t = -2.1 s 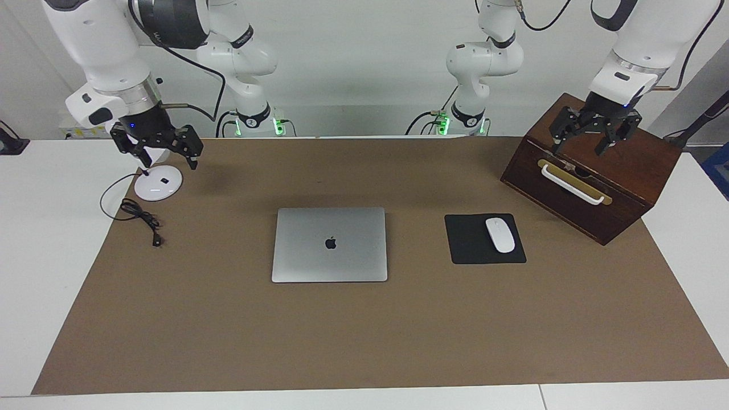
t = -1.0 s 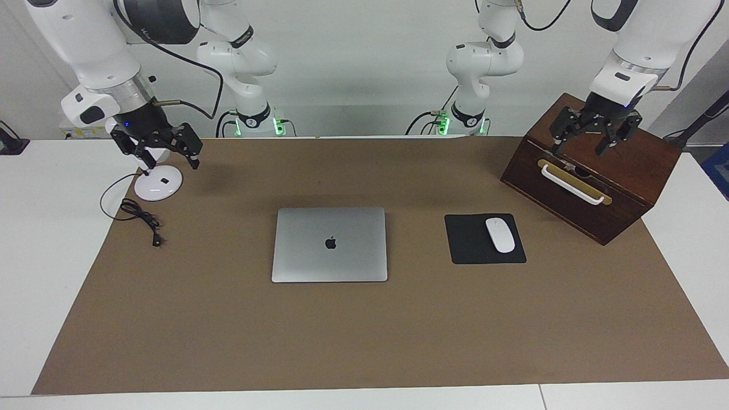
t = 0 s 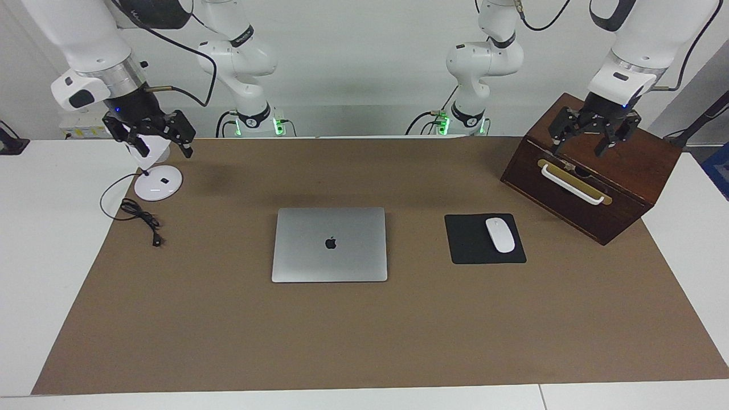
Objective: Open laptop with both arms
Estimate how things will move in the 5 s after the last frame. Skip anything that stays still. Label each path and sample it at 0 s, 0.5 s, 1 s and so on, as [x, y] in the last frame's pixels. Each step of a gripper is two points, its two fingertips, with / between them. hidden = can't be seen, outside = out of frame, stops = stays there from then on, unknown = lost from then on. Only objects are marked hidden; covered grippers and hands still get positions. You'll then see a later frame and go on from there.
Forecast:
robot's left gripper: [557, 151]/[597, 152] [558, 153]/[594, 154] [572, 158]/[583, 158] [575, 163]/[575, 163] [538, 178]/[538, 178] [490, 190]/[490, 190] [455, 197]/[455, 197] [417, 206]/[417, 206] [395, 209]/[396, 210] [390, 216]/[390, 216] [385, 225]/[385, 225]
robot's right gripper: [147, 154]/[187, 154] [153, 158]/[192, 160] [196, 190]/[229, 192] [245, 203]/[268, 206] [287, 202]/[302, 210] [303, 208]/[315, 216] [302, 209]/[314, 217] [295, 213]/[308, 221] [292, 218]/[306, 224] [296, 215]/[311, 223] [305, 206]/[321, 215]

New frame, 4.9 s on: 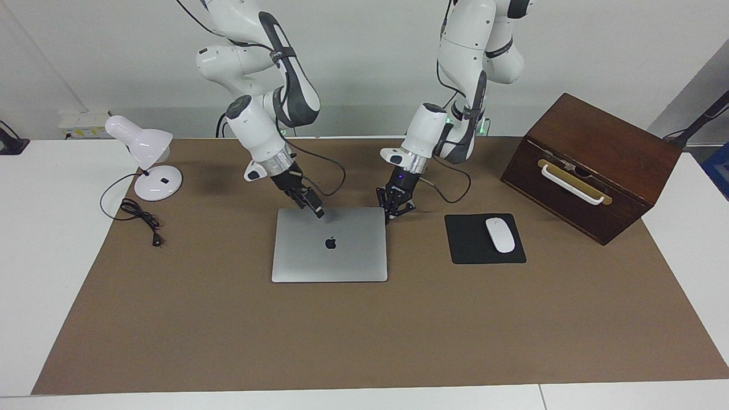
robot's right gripper: [303, 208]/[320, 216] [308, 204]/[325, 213] [305, 209]/[321, 219] [319, 209]/[333, 218] [322, 211]/[334, 220] [334, 211]/[344, 219] [338, 211]/[349, 215] [342, 213]/[353, 215] [344, 214]/[354, 217] [349, 222]/[357, 223] [344, 237]/[349, 239]

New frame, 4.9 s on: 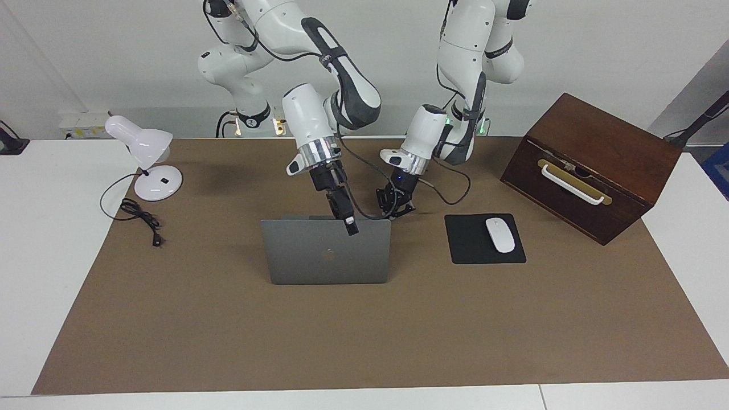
robot's left gripper: [384, 226]/[385, 226] [384, 226]/[385, 226] [384, 226]/[385, 226] [384, 226]/[385, 226] [384, 226]/[385, 226] [383, 223]/[383, 223] [386, 217]/[386, 217] [393, 211]/[393, 211] [408, 205]/[409, 205] [438, 190]/[439, 190] [479, 181]/[484, 182]
robot's right gripper: [346, 232]/[352, 234] [338, 245]/[341, 248] [335, 251]/[337, 254] [348, 249]/[346, 249] [297, 212]/[290, 177] [157, 153]/[146, 68] [158, 158]/[184, 114] [188, 171]/[229, 170] [177, 166]/[215, 169] [156, 168]/[196, 168] [151, 163]/[194, 163]

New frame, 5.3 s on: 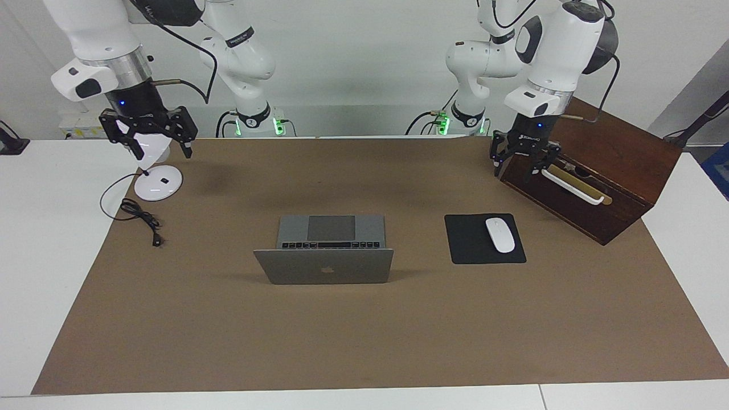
robot's left gripper: [499, 175]/[524, 179] [531, 161]/[569, 165] [553, 149]/[593, 152] [550, 155]/[590, 158] [548, 159]/[586, 162] [548, 167]/[586, 167] stops

